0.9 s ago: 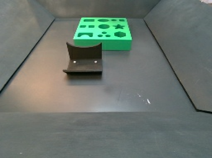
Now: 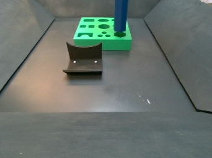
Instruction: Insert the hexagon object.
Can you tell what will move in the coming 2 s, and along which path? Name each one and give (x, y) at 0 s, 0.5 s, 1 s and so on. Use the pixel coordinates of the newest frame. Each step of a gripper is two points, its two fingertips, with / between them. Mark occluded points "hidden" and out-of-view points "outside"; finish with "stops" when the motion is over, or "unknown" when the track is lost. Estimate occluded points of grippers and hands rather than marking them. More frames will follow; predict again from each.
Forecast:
blue hexagonal peg: (121, 10) (121, 14) (122, 15) (121, 18) (120, 23)
robot gripper: outside (114, 4)/(129, 4) (115, 5)/(131, 4) (115, 10)/(129, 10) (113, 16)/(128, 17)

